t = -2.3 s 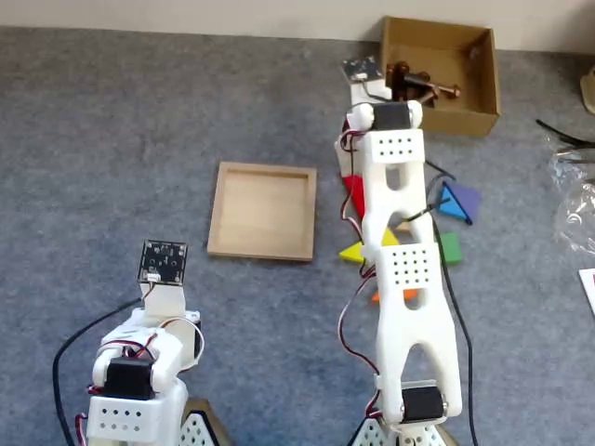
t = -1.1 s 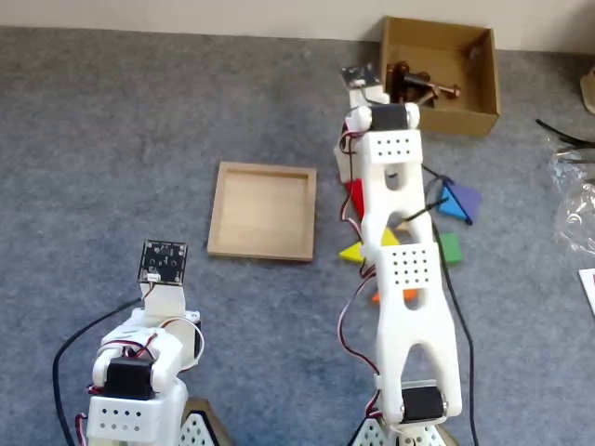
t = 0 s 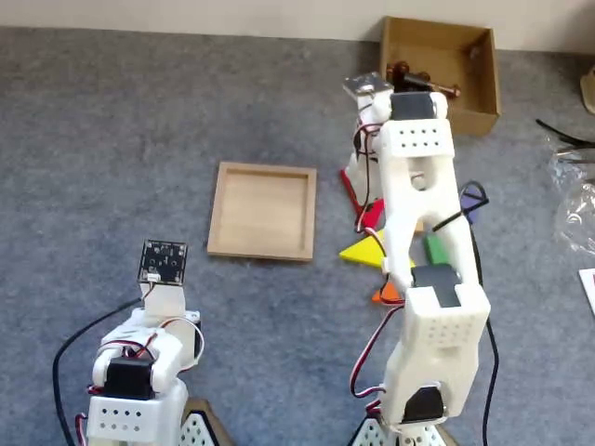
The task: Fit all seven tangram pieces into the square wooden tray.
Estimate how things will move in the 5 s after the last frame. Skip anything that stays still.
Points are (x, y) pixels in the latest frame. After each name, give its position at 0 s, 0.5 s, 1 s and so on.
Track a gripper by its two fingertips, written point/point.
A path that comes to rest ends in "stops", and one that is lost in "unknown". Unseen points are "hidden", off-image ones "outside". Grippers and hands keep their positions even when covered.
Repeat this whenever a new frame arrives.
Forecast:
right gripper: (366, 203)/(403, 194) (368, 203)/(403, 190) (367, 206)/(401, 190) (365, 212)/(396, 193) (367, 205)/(397, 184) stops

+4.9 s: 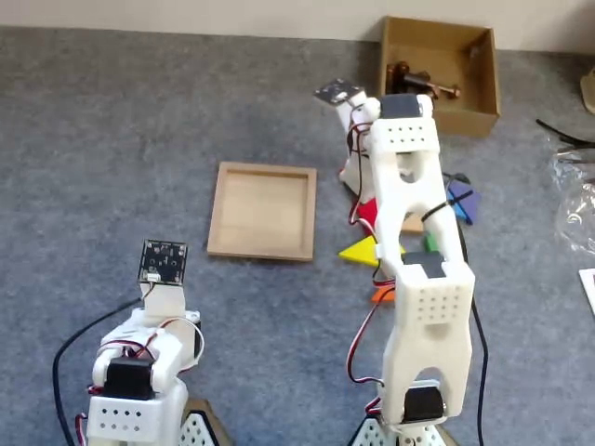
right gripper: (367, 203)/(396, 180) (367, 203)/(396, 180) (367, 203)/(396, 180) (367, 203)/(396, 180) (367, 203)/(396, 180) (367, 203)/(396, 180) (367, 203)/(396, 180) (363, 206)/(392, 184) (354, 214)/(383, 191) (356, 214)/(386, 191) (366, 212)/(395, 190)

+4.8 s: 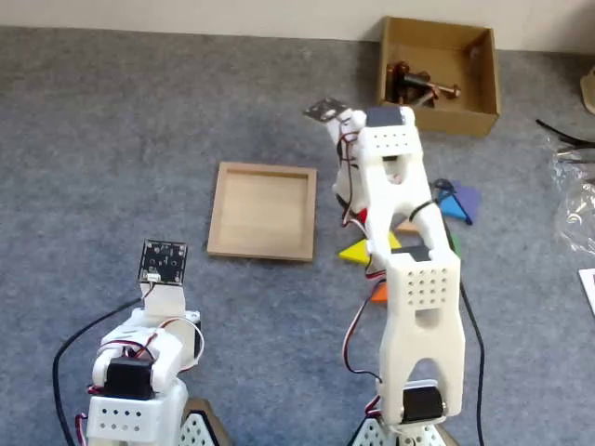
large red triangle: (364, 199) (364, 199) (364, 199) (364, 199) (361, 199) (361, 199) (362, 198) (343, 195) (328, 193) stops
right gripper: (357, 214)/(387, 191) (366, 212)/(396, 190) (354, 217)/(385, 195) (349, 219)/(378, 197) (347, 218)/(372, 198) (348, 216)/(372, 197) (350, 213)/(373, 196) (351, 207)/(371, 193) (348, 204)/(367, 190) (345, 202)/(365, 188) (334, 200)/(353, 183)

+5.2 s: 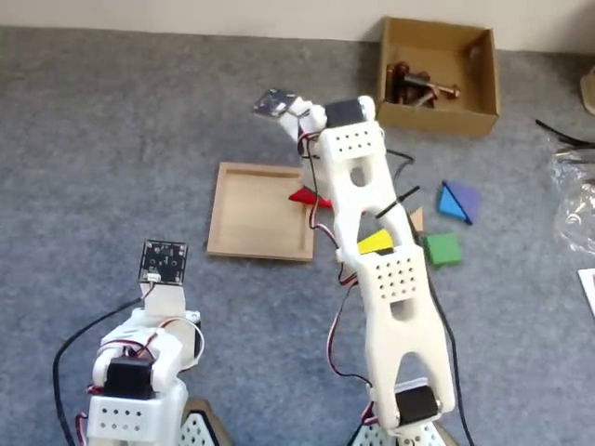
large red triangle: (328, 193) (328, 193) (327, 193) (280, 186) (264, 184) stops
right gripper: (326, 200)/(345, 180) (327, 210)/(343, 185) (327, 211)/(341, 187) (327, 212)/(334, 200) (326, 213)/(331, 205) (319, 194)/(327, 188) (322, 188)/(330, 183) (330, 189)/(339, 185) (340, 191)/(349, 186) (339, 192)/(348, 187) (321, 187)/(330, 183)

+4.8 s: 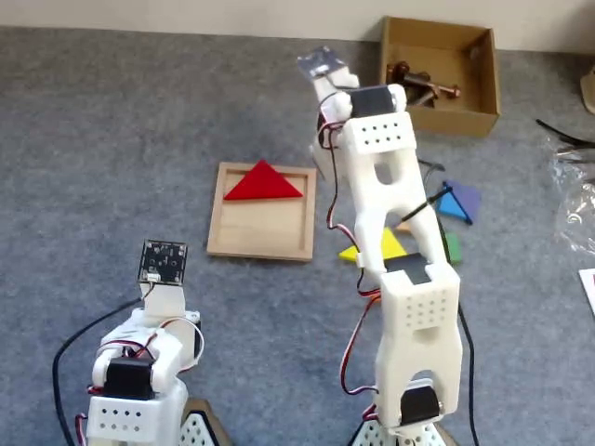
right gripper: (335, 184)/(344, 179) (301, 193)/(310, 188) (278, 195)/(287, 191) (275, 191)/(284, 186) (275, 190)/(284, 185) (308, 190)/(318, 184) (308, 191)/(318, 185) (307, 191)/(318, 184) (307, 190)/(317, 183) (308, 195)/(319, 188) (311, 193)/(320, 186)

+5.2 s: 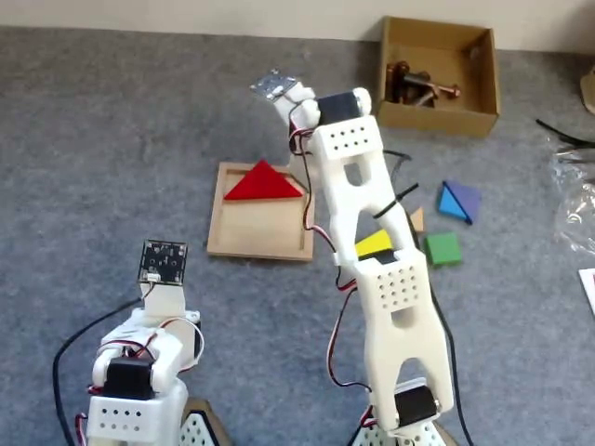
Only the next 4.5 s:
right gripper: (311, 190)/(321, 183) (315, 194)/(324, 186) (321, 184)/(330, 177) (322, 175)/(333, 169) (336, 189)/(348, 184) (382, 203)/(397, 199) (376, 221)/(401, 216) (372, 253)/(405, 247) (377, 257)/(411, 253) (377, 259)/(412, 256)

